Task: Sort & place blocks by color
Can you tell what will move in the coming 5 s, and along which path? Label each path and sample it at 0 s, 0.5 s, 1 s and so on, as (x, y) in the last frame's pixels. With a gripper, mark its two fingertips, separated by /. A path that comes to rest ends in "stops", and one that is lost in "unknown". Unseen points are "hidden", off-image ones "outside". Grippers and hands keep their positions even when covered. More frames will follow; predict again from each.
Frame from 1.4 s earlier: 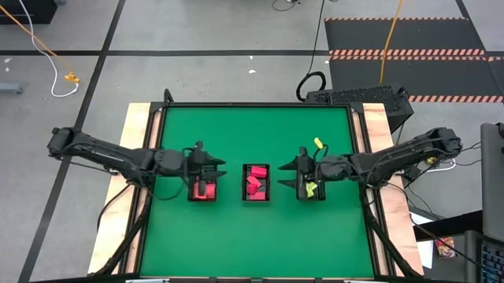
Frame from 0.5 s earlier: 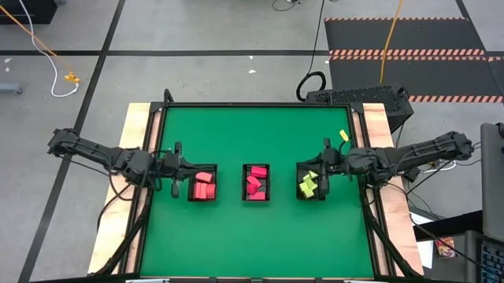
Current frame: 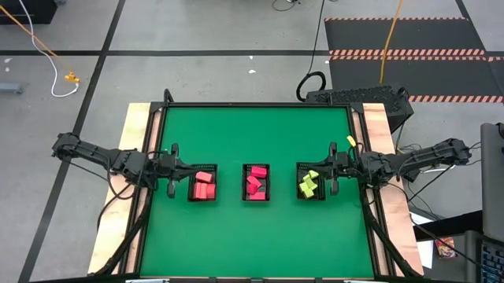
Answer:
robot's right gripper: (308, 166)/(308, 166) (312, 167)/(312, 167) (313, 167)/(313, 167) (312, 171)/(312, 171) (312, 172)/(312, 172) (311, 173)/(311, 173) (312, 177)/(312, 177) (312, 178)/(312, 178) (311, 179)/(311, 179) (312, 177)/(312, 177) (316, 172)/(316, 172)

